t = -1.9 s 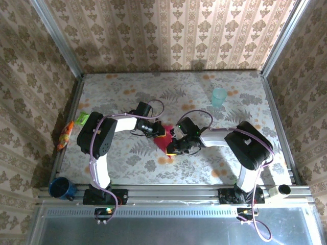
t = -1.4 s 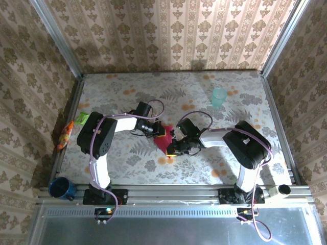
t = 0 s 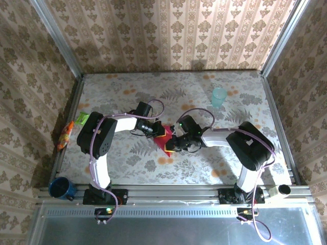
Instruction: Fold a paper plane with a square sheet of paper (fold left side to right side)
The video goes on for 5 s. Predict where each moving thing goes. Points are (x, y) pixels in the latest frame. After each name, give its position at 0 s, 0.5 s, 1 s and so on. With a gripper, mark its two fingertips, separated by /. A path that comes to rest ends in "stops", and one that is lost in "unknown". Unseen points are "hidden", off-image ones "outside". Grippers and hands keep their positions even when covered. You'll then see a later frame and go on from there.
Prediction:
robot's right gripper: (165, 149)/(166, 149) (165, 147)/(165, 147) (166, 153)/(166, 153) (166, 154)/(166, 154) (167, 156)/(167, 156) (164, 154)/(164, 154) (167, 157)/(167, 157) (167, 158)/(168, 158) (166, 147)/(166, 147) (165, 144)/(165, 144) (169, 148)/(170, 148)

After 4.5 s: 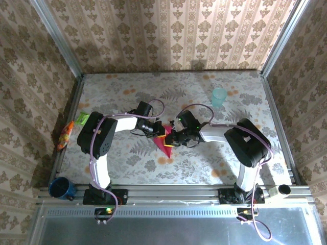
robot's left gripper: (165, 135)/(165, 135) (165, 135)/(165, 135) (164, 131)/(164, 131) (169, 141)/(169, 141) (168, 142)/(168, 142) (163, 132)/(163, 132) (157, 123)/(157, 123) (161, 123)/(161, 123) (166, 134)/(166, 134) stops
robot's right gripper: (165, 144)/(165, 144) (169, 148)/(170, 148) (170, 148)/(170, 148) (170, 148)/(171, 148) (171, 148)/(171, 148) (171, 149)/(171, 148) (171, 148)/(171, 148) (171, 148)/(171, 148) (171, 148)/(171, 148) (174, 142)/(178, 142) (169, 146)/(173, 147)

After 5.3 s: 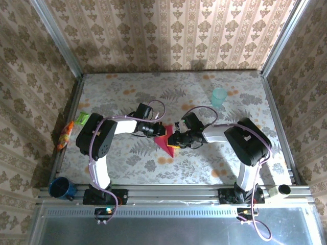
robot's right gripper: (168, 144)/(171, 145) (166, 144)/(168, 145) (165, 145)/(167, 145) (169, 145)/(172, 146) (171, 144)/(171, 144) (166, 148)/(166, 148) (169, 152)/(169, 152) (170, 155)/(170, 155) stops

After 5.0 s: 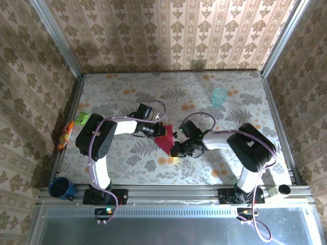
pink folded paper: (165, 138) (165, 139) (165, 139) (165, 139) (165, 139) (165, 138) (165, 138) (165, 136) (166, 115) (173, 109) (177, 110)
robot's left gripper: (166, 134)/(166, 134) (166, 134)/(166, 134) (166, 134)/(166, 134) (166, 135)/(166, 135) (164, 131)/(167, 130) (153, 120)/(158, 119) (159, 130)/(163, 129) (166, 128)/(166, 127) (165, 105)/(165, 105) (172, 101)/(172, 101) (172, 99)/(172, 99)
robot's right gripper: (171, 156)/(171, 156) (164, 145)/(165, 145) (167, 148)/(167, 148) (169, 154)/(170, 154) (170, 149)/(171, 149) (171, 138)/(175, 139) (170, 137)/(175, 138) (177, 137)/(182, 138) (181, 123)/(189, 125) (175, 122)/(179, 123) (178, 114)/(178, 114)

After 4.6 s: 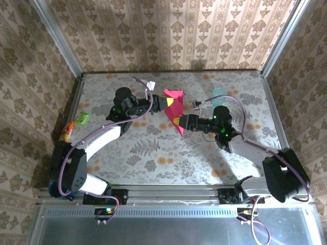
pink folded paper: (175, 109) (177, 111) (179, 112) (185, 119) (185, 131) (184, 137) (183, 138) (184, 138) (183, 138) (178, 136) (170, 132)
robot's left gripper: (173, 100)/(173, 100) (170, 98)/(171, 98) (147, 95)/(154, 98) (104, 108)/(119, 106) (98, 113)/(113, 109) (112, 114)/(123, 112) (149, 126)/(158, 126) (169, 127)/(176, 127) (176, 130)/(179, 130) (167, 121)/(167, 121) (162, 122)/(162, 122)
robot's right gripper: (174, 119)/(177, 120) (180, 113)/(180, 113) (181, 116)/(181, 116) (189, 121)/(189, 120) (183, 136)/(184, 135) (179, 139)/(190, 135) (195, 129)/(210, 133) (203, 125)/(215, 133) (204, 125)/(214, 134) (195, 127)/(205, 133) (176, 127)/(184, 128)

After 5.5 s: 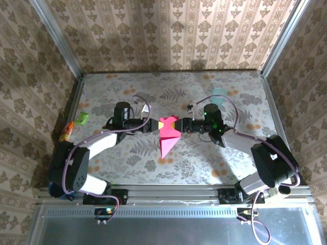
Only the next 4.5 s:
pink folded paper: (169, 134) (170, 136) (171, 141) (173, 144) (174, 145) (174, 145) (174, 146) (173, 146) (174, 144) (174, 143)
robot's left gripper: (163, 125)/(163, 125) (164, 127)/(164, 127) (166, 132)/(166, 132) (160, 134)/(164, 134) (173, 147)/(180, 154) (168, 151)/(176, 159) (169, 155)/(173, 159) (170, 156)/(172, 158) (171, 155)/(171, 155) (171, 154)/(171, 154)
robot's right gripper: (171, 124)/(175, 124) (174, 124)/(176, 124) (175, 126)/(176, 126) (178, 131)/(178, 131) (179, 130)/(180, 130) (180, 131)/(180, 131) (180, 132)/(180, 132) (180, 133)/(181, 133) (181, 128)/(184, 130) (192, 115)/(199, 119)

